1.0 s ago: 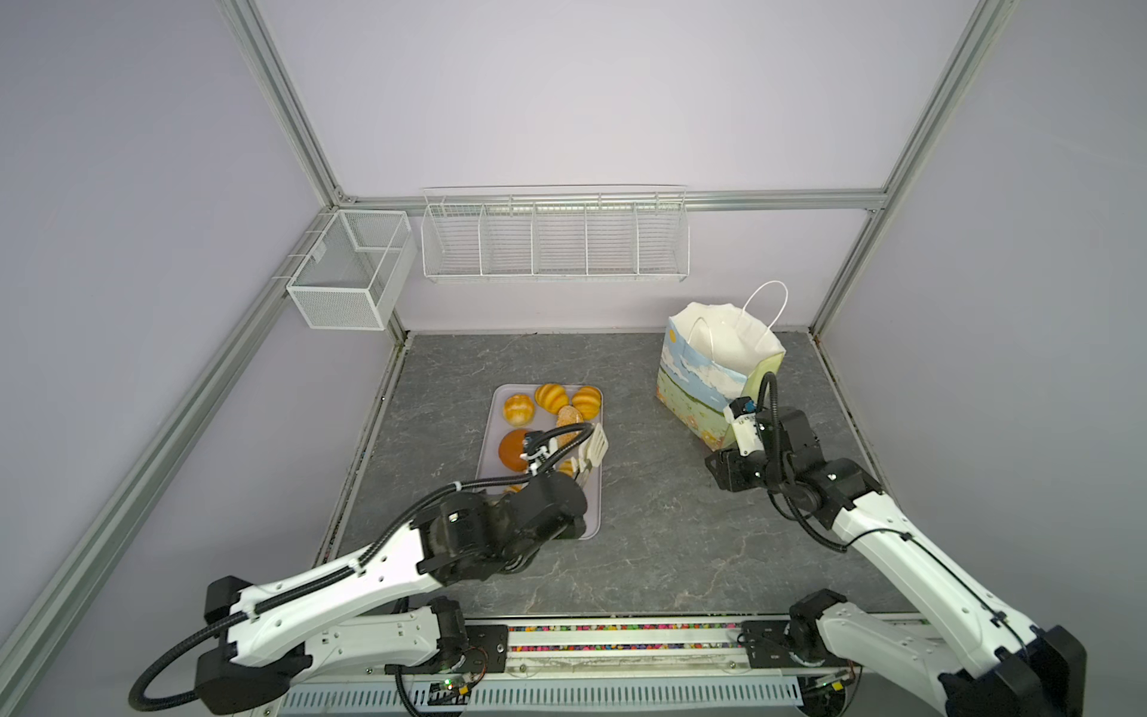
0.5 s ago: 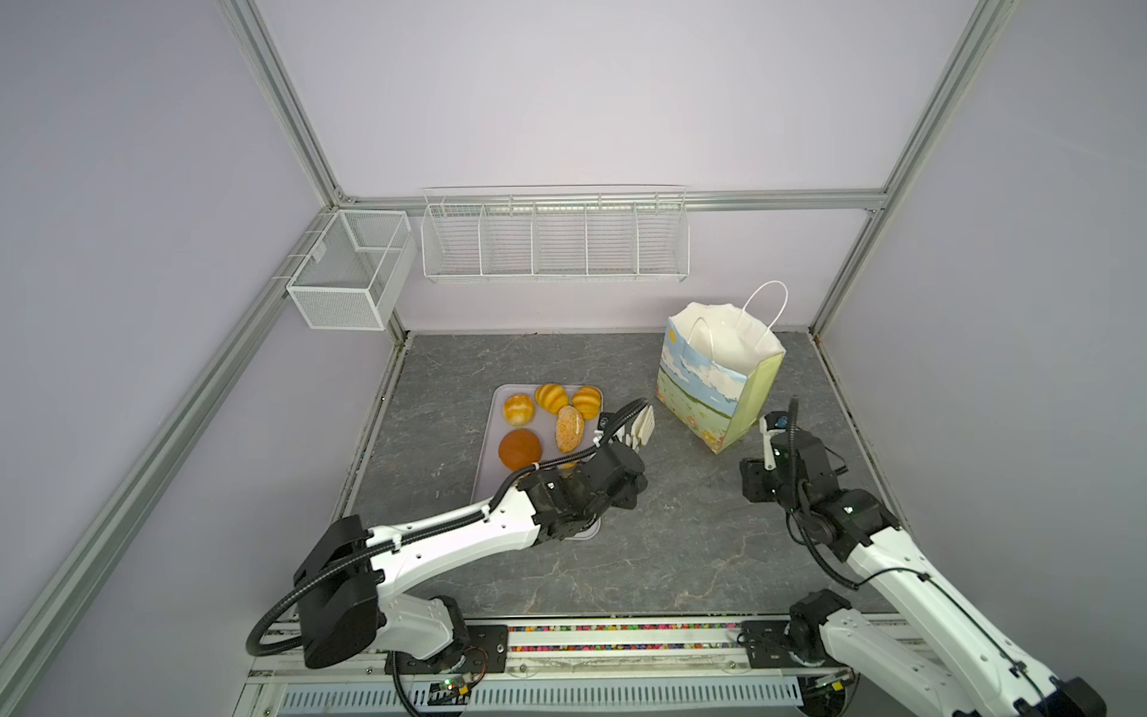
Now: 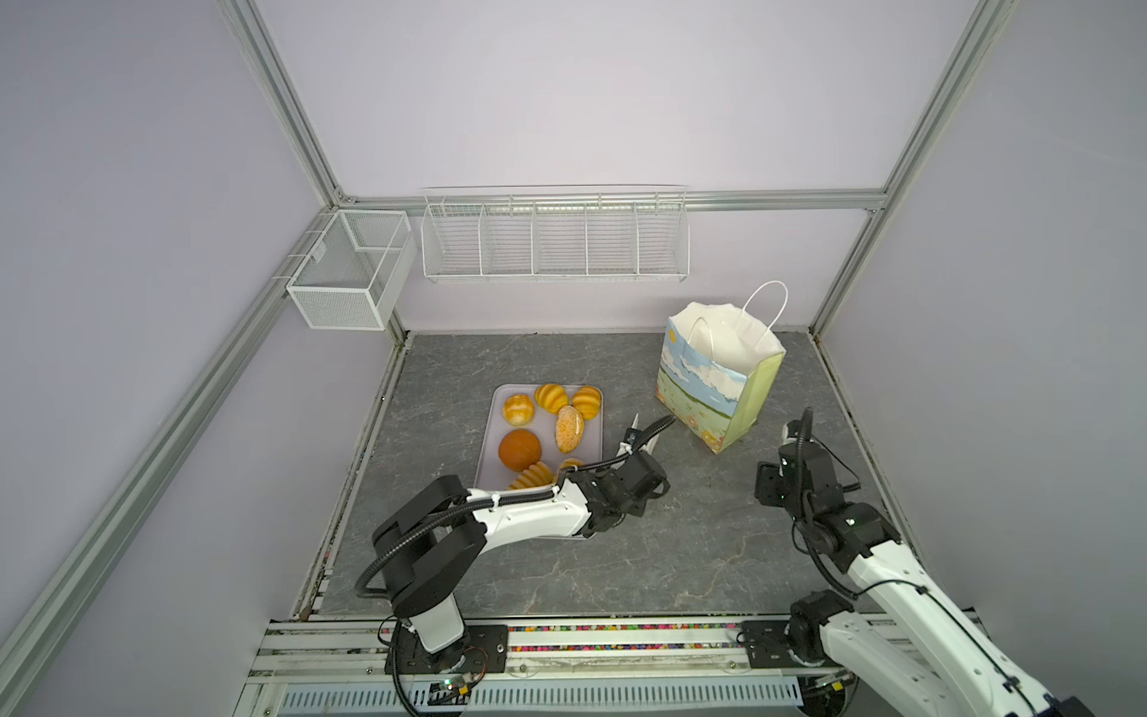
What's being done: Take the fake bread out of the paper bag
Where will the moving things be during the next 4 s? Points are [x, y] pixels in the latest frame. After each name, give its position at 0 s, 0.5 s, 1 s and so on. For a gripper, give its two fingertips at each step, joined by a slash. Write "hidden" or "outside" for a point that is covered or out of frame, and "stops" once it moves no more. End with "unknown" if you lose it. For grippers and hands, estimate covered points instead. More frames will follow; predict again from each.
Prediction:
left gripper: [625, 457]/[649, 464] [618, 455]/[658, 462] [597, 393]/[625, 402] [495, 364]/[525, 365] [436, 392]/[468, 390] [440, 427]/[470, 424] [442, 426]/[471, 425] [441, 423]/[470, 421] [439, 416]/[468, 412]
right gripper: [774, 446]/[803, 445] [781, 450]/[812, 450] [789, 423]/[821, 423] [783, 413]/[817, 413] [771, 428]/[803, 428] [769, 436]/[800, 435] [757, 432]/[788, 430] stops

